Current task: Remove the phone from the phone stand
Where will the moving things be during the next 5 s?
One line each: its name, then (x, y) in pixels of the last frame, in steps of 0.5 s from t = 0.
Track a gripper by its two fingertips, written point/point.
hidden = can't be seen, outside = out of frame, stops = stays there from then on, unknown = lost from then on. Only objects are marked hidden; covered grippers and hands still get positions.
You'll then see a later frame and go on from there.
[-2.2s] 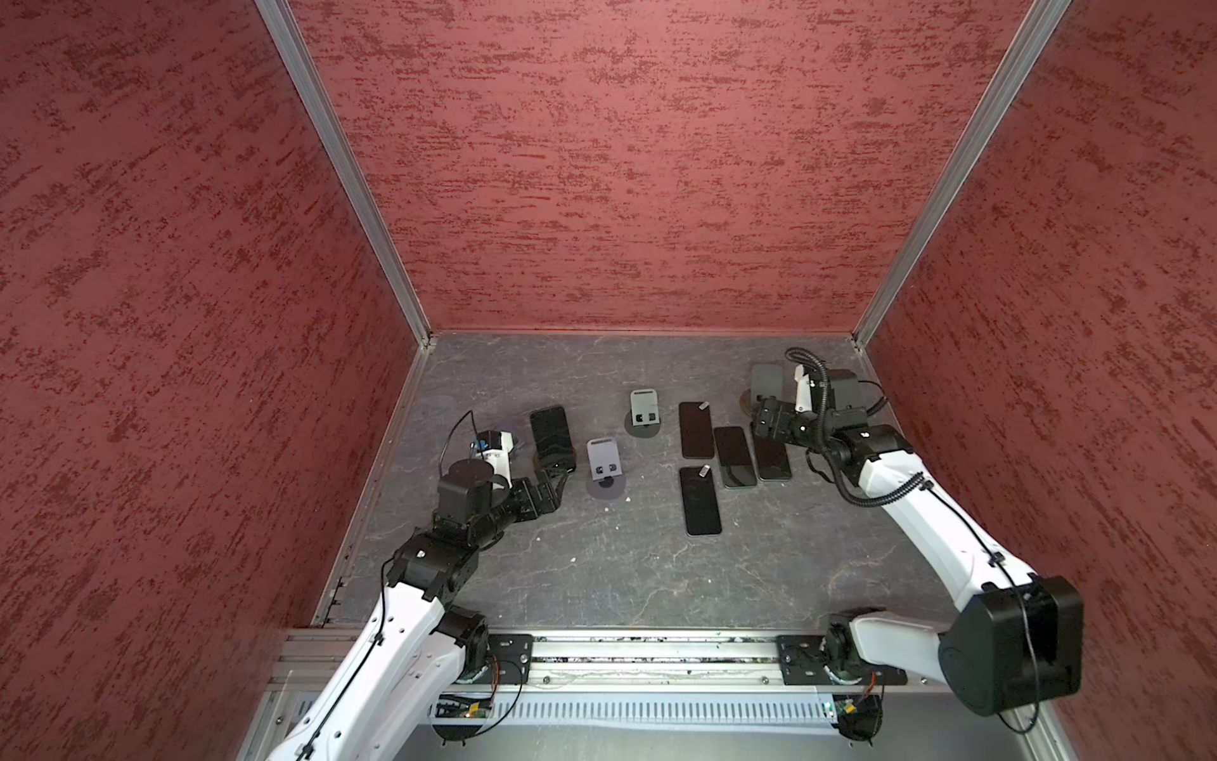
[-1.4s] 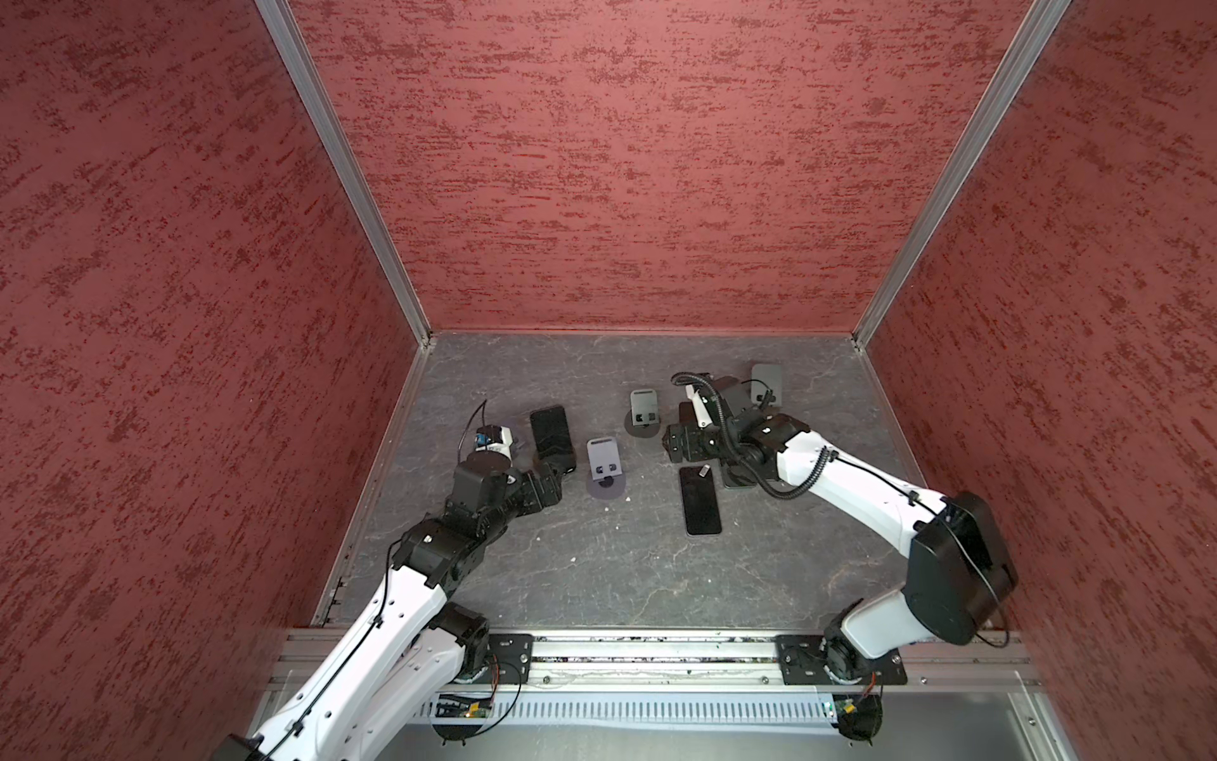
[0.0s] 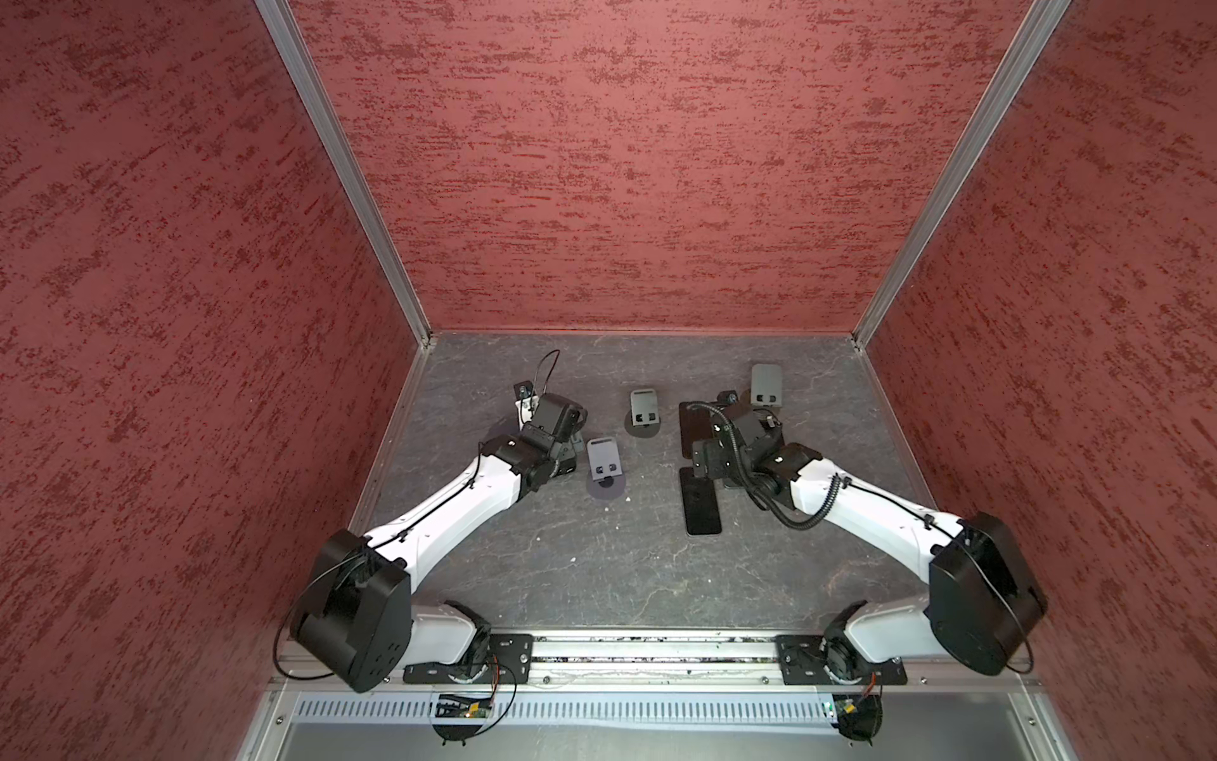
black phone: hidden hidden hidden hidden hidden hidden hidden hidden (625, 472) (653, 489) (655, 497)
left gripper: (534, 434)/(578, 434) (534, 438)/(580, 438) (534, 439)/(578, 438) (534, 439)/(574, 438) (534, 439)/(572, 438) (534, 436)/(572, 436) (536, 438)/(574, 440) (563, 451)/(601, 453) (606, 470)/(645, 472) (634, 487)/(675, 489) (635, 495)/(677, 496)
right gripper: (696, 470)/(698, 447) (696, 472)/(698, 449) (694, 474)/(696, 451) (692, 476)/(694, 453) (692, 476)/(694, 453) (692, 476)/(694, 453) (692, 476)/(694, 453) (700, 476)/(702, 452) (717, 476)/(720, 451) (731, 474)/(737, 450) (734, 474)/(742, 449)

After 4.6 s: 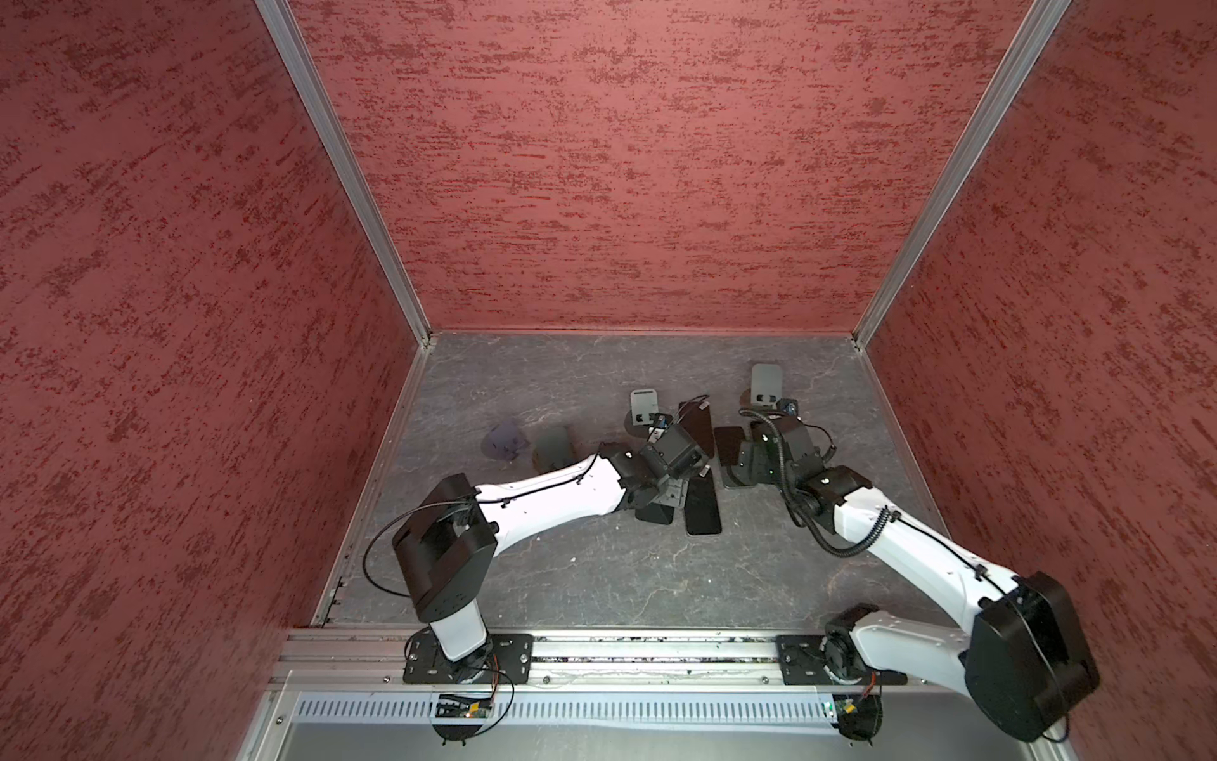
left gripper: (635, 491)/(677, 493) (635, 496)/(677, 497) (638, 501)/(679, 501) (641, 503)/(685, 502) (639, 504)/(687, 502) (633, 504)/(685, 502) (627, 504)/(682, 502) (627, 504)/(682, 505) (639, 497)/(689, 508) (615, 480)/(662, 495) (545, 462)/(594, 474)
right gripper: (734, 474)/(742, 449) (734, 474)/(742, 449) (734, 474)/(742, 449) (734, 474)/(742, 449) (734, 474)/(742, 449) (734, 474)/(742, 449) (734, 474)/(742, 449) (734, 474)/(742, 449) (734, 474)/(742, 449) (738, 471)/(745, 446) (754, 461)/(764, 438)

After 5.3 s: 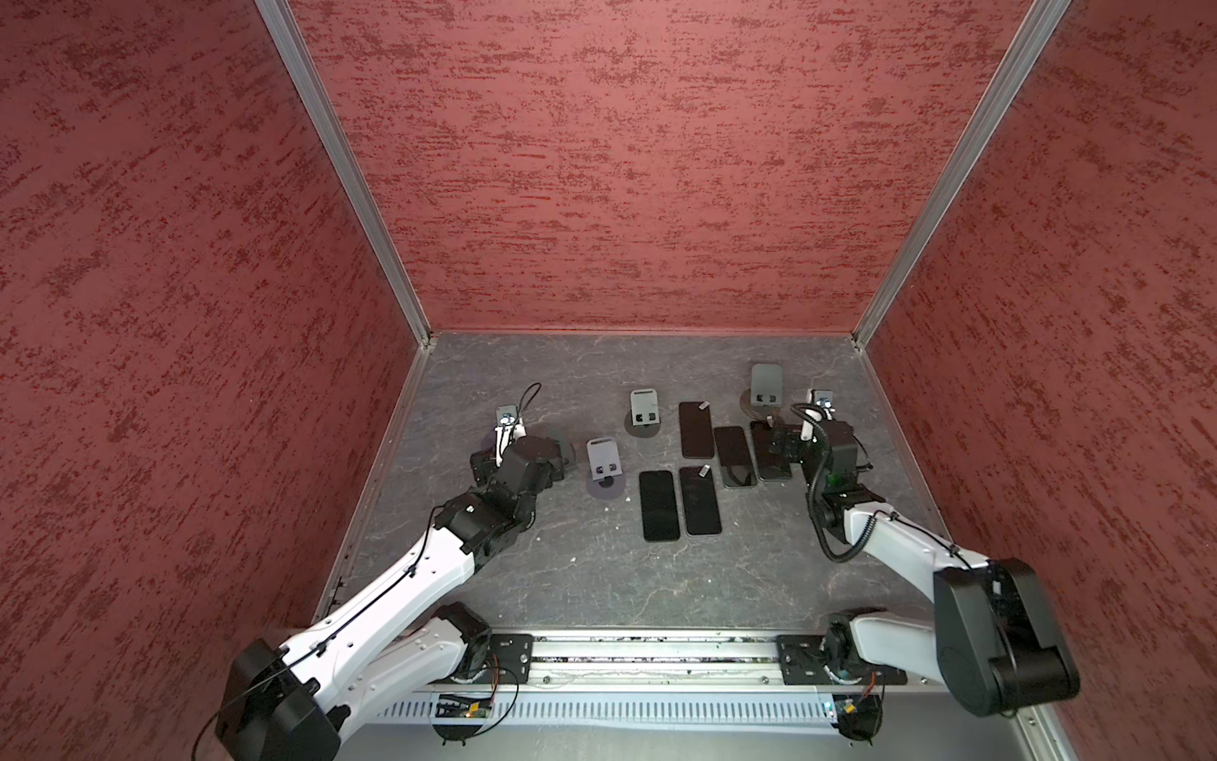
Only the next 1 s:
left gripper: (498, 451)/(550, 460) (466, 451)/(528, 452) (447, 449)/(515, 447)
right gripper: (772, 451)/(785, 430) (784, 445)/(822, 433) (789, 445)/(839, 436)

